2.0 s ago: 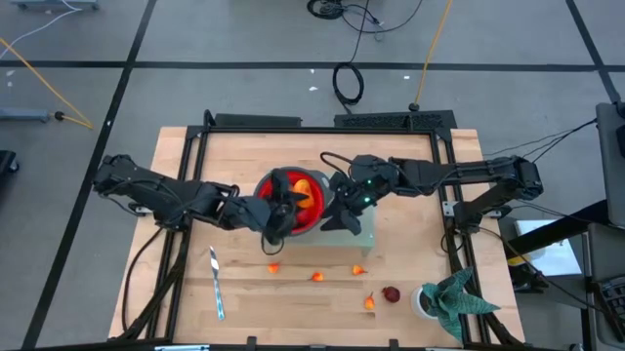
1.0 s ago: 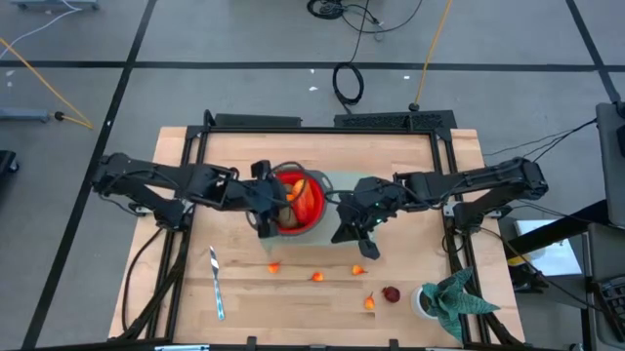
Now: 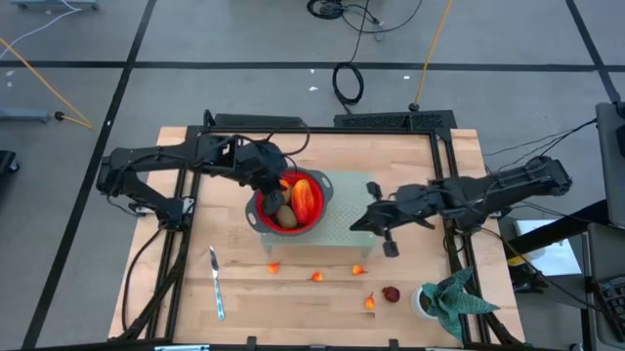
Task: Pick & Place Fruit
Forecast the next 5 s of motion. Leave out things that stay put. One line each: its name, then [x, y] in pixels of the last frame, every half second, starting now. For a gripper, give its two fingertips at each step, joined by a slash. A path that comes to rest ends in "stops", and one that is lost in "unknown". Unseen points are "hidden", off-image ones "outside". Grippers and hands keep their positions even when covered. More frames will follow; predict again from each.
robot's left gripper: [283, 181]/[286, 188] [283, 178]/[287, 185] [283, 175]/[286, 182] [281, 177]/[284, 183] [287, 183]/[290, 189] [285, 175]/[292, 186] [275, 174]/[284, 185] [250, 211]/[258, 223] [247, 240]/[256, 254] [252, 266]/[259, 284] [255, 275]/[265, 290]
robot's right gripper: [351, 229]/[351, 229] [385, 221]/[385, 221] [397, 222]/[396, 222] stops

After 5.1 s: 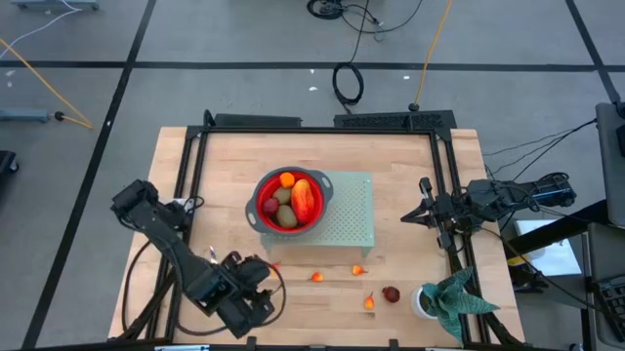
robot's left gripper: [261, 275]/[271, 291] [267, 278]/[278, 292] [261, 269]/[274, 281] [259, 269]/[273, 280] [265, 262]/[278, 273] [265, 266]/[277, 276] [267, 266]/[277, 275] [274, 273]/[275, 274] [276, 281]/[280, 286] [275, 280]/[282, 287] [280, 272]/[284, 279]

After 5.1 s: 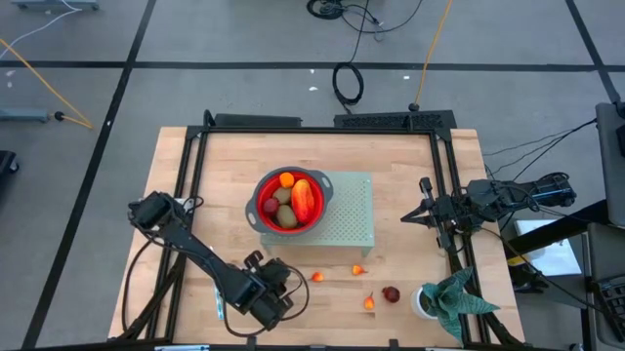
small red-yellow pear: hidden hidden hidden hidden hidden hidden hidden [332, 275] [335, 256] [323, 227] [313, 205]
robot's left gripper: [280, 272]/[284, 279] [279, 264]/[286, 278] [281, 262]/[287, 276] [281, 266]/[285, 278] [282, 279]/[285, 285] [291, 285]/[294, 291] [320, 293]/[323, 301] [339, 270]/[343, 279] [342, 251]/[345, 260] [337, 219]/[339, 227] [313, 198]/[315, 206]

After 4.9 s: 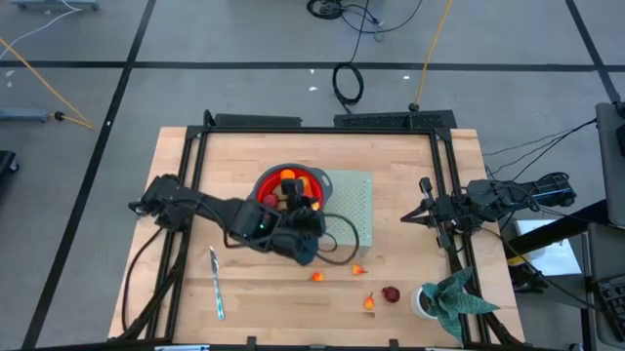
small red-yellow pear: [313, 205] hidden hidden hidden [297, 220] stops
robot's left gripper: [318, 199]/[319, 207] [297, 198]/[300, 205] [291, 199]/[295, 205] [290, 201]/[295, 207] [288, 198]/[297, 209] [274, 201]/[283, 207] [262, 232]/[263, 233] [261, 269]/[261, 269] [266, 293]/[266, 293] [268, 295]/[268, 295] [275, 299]/[275, 299]
robot's right gripper: [401, 221]/[401, 220] [401, 221]/[401, 220] [401, 221]/[401, 220] [401, 221]/[401, 220] [401, 221]/[401, 220] [401, 221]/[401, 220] [401, 221]/[401, 221] [401, 221]/[401, 221] [401, 221]/[401, 220] [402, 226]/[402, 226] [387, 238]/[387, 237]

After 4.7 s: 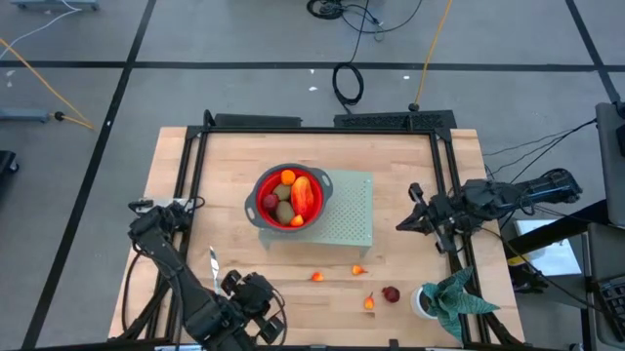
robot's left gripper: [270, 295]/[270, 295] [275, 298]/[275, 298] [264, 272]/[264, 272] [247, 247]/[247, 247] [237, 236]/[237, 236] [232, 227]/[232, 227] stops
robot's right gripper: [396, 229]/[396, 229] [388, 242]/[387, 242] [386, 239]/[385, 239] [379, 238]/[379, 238] [367, 245]/[367, 245] [359, 263]/[359, 263] [361, 263]/[361, 263] [364, 257]/[364, 257] [363, 251]/[363, 251] [362, 248]/[362, 248] [365, 260]/[365, 260]

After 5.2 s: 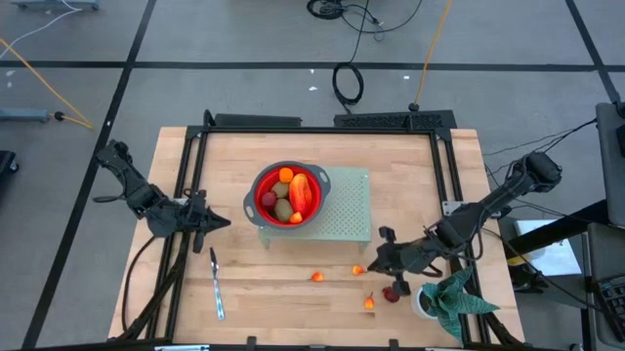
robot's right gripper: [368, 270]/[368, 269] [371, 277]/[371, 276] [367, 282]/[367, 282] [364, 285]/[364, 284] [366, 285]/[365, 285] [364, 282]/[363, 282] [362, 283]/[361, 283] [362, 284]/[360, 283] [359, 290]/[352, 285] stops

